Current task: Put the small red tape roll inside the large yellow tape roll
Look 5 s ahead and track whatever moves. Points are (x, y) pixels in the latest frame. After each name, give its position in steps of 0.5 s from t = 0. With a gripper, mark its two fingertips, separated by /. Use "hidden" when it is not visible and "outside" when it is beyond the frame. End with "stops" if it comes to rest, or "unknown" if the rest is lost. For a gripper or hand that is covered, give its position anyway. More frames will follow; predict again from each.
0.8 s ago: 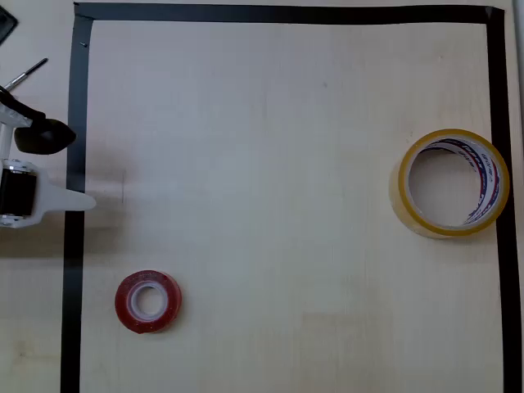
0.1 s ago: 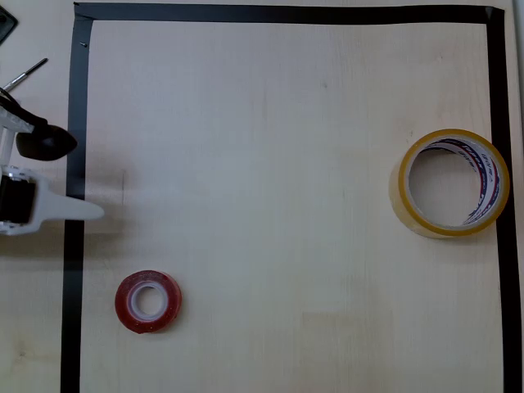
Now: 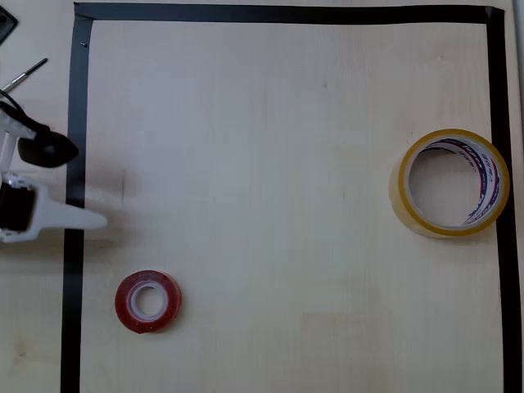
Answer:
small red tape roll: (148, 301) (148, 301) (148, 301) (148, 301) (145, 303) (169, 261) (214, 189) (274, 140) (338, 127) (381, 137) (403, 147)
gripper: (94, 218)/(104, 221) (96, 255)/(110, 265) (113, 270)/(132, 283) (120, 289)/(140, 305) (120, 290)/(135, 302) (133, 282)/(142, 289) (186, 187)/(195, 187) (263, 142)/(271, 141) (331, 126)/(339, 123) (372, 142)/(380, 141) (393, 146)/(401, 145)

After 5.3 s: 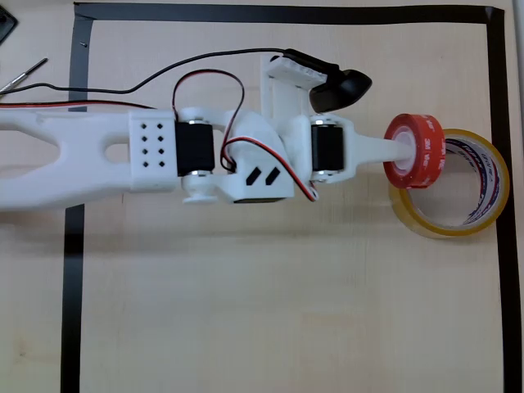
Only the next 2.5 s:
small red tape roll: (414, 151) (425, 164) (438, 172) (451, 183) (451, 193) (451, 193)
gripper: (402, 153)/(410, 152) (416, 164)/(424, 163) (420, 174)/(428, 174) (424, 174)/(435, 173) (353, 189)/(353, 189) (162, 206)/(162, 206)

